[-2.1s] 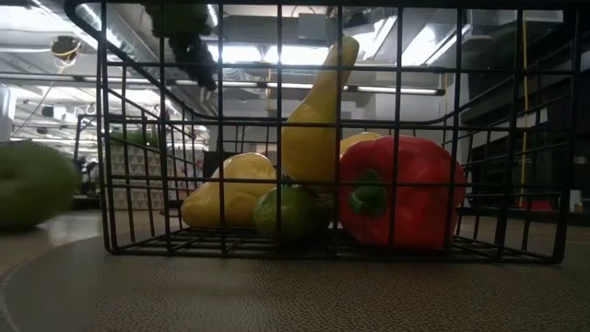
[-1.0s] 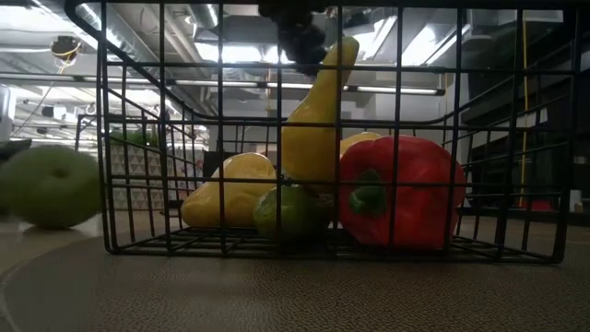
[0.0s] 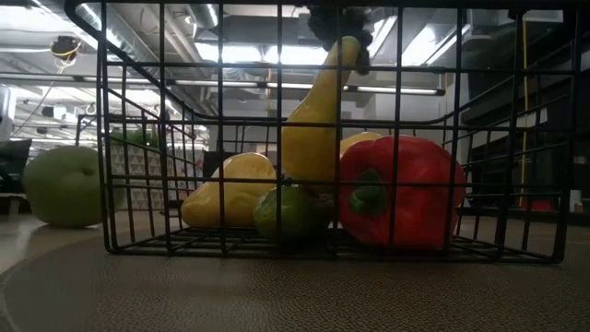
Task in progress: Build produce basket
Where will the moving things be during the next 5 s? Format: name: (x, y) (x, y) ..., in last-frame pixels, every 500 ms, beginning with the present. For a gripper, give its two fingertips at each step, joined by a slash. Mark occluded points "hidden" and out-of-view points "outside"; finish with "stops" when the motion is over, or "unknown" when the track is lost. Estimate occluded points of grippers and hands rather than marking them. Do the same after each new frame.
dark purple grape bunch: (339, 11) (324, 14) (309, 17) (285, 36) (268, 55) (243, 66) (234, 144) (230, 175) stops
green pear: (73, 186) (63, 186) (53, 186) (47, 186) (34, 186) (21, 185) (17, 185) (34, 186) (38, 186) (38, 186) (14, 185)
yellow squash: (317, 125) (317, 125) (317, 125) (317, 125) (317, 125) (317, 125) (345, 145) (357, 153) stops
red bell pepper: (402, 192) (402, 192) (402, 192) (402, 192) (402, 192) (402, 192) (439, 192) (454, 193) stops
green lime: (290, 215) (290, 215) (290, 215) (290, 215) (290, 215) (290, 215) (310, 214) (318, 214) stops
yellow pear: (233, 193) (233, 193) (233, 193) (233, 193) (233, 193) (233, 193) (292, 192) (315, 192) stops
robot's left gripper: outside outside outside outside (258, 15)/(258, 15) (263, 19)/(265, 9) (262, 16)/(265, 4) (259, 28)/(264, 20) (205, 68)/(209, 67) (89, 102)/(92, 101) (86, 147)/(90, 146)
robot's right gripper: (546, 28)/(523, 43) (574, 45)/(547, 62) (563, 47)/(541, 62) (460, 7)/(449, 16) outside/(444, 8) outside/(444, 8) outside/(447, 9) stops

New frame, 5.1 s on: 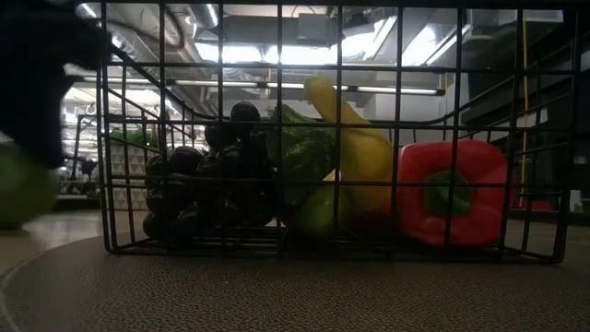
robot's left gripper: (68, 163)/(71, 162) outside outside (55, 125)/(59, 126) (60, 151)/(61, 153) (65, 156)/(58, 164) (47, 171)/(32, 181) (50, 187)/(35, 200) (57, 193)/(42, 205) (56, 198)/(38, 209) (51, 209)/(33, 222)

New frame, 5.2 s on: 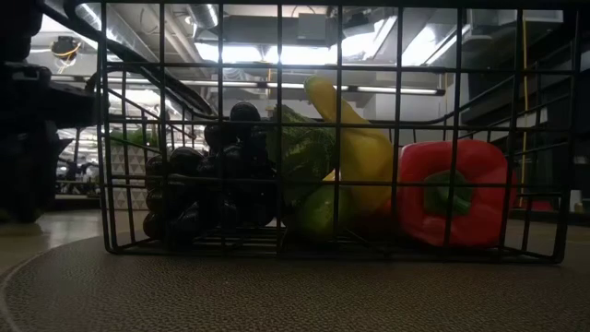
green pear: (6, 188) (6, 180) (7, 172) (79, 108) (179, 26) (282, 74) (307, 99) (312, 109) (317, 120) stops
robot's left gripper: (49, 209)/(32, 221) (45, 210)/(45, 210) (58, 175)/(58, 175) (126, 87)/(126, 87) outside outside outside stops
robot's right gripper: (467, 1)/(452, 12) (467, 1)/(452, 12) (467, 1)/(452, 12) (467, 1)/(452, 12) (467, 1)/(452, 12) (467, 1)/(452, 12) (467, 1)/(452, 12) (466, 0)/(451, 12) (464, 1)/(449, 12) outside/(467, 14) outside/(467, 14)

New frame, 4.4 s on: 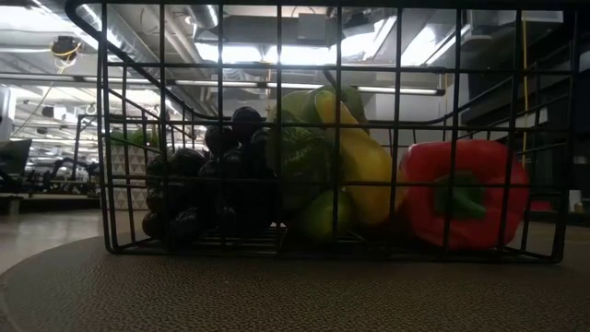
robot's left gripper: outside outside outside outside outside outside outside (165, 0)/outside (157, 41)/(157, 39) (159, 62)/(158, 60) (161, 90)/(161, 89)
robot's right gripper: outside/(465, 14) outside/(467, 14) (440, 21)/(431, 34) (407, 49)/(403, 60) (390, 78)/(390, 86) (386, 80)/(388, 88) (387, 81)/(388, 88) (391, 83)/(392, 91) (388, 81)/(388, 88) (386, 80)/(386, 87) (380, 76)/(380, 83)

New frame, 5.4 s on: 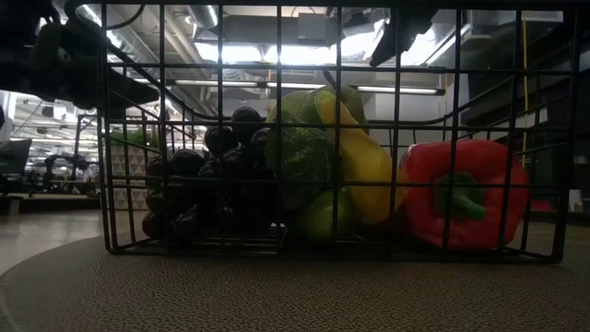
robot's right gripper: (377, 74)/(375, 80) (354, 53)/(354, 59) outside (302, 71)/(308, 72) (260, 148)/(266, 152) (242, 202)/(249, 204) (238, 212)/(243, 214) (240, 157)/(241, 157) (299, 40)/(299, 40) outside outside

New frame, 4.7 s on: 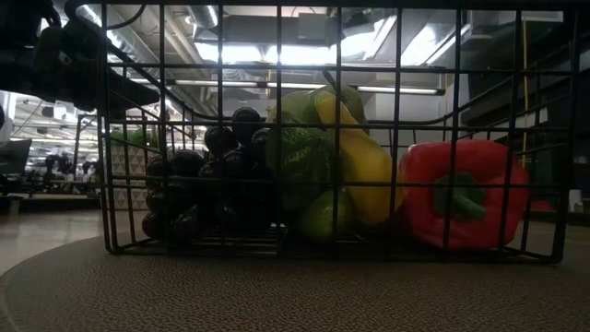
green grape bunch: hidden hidden hidden hidden hidden hidden hidden hidden (375, 13) (307, 41) (305, 60)
robot's right gripper: outside outside outside outside outside outside outside outside (367, 10)/(365, 12) (321, 62)/(321, 63) (325, 57)/(322, 63)

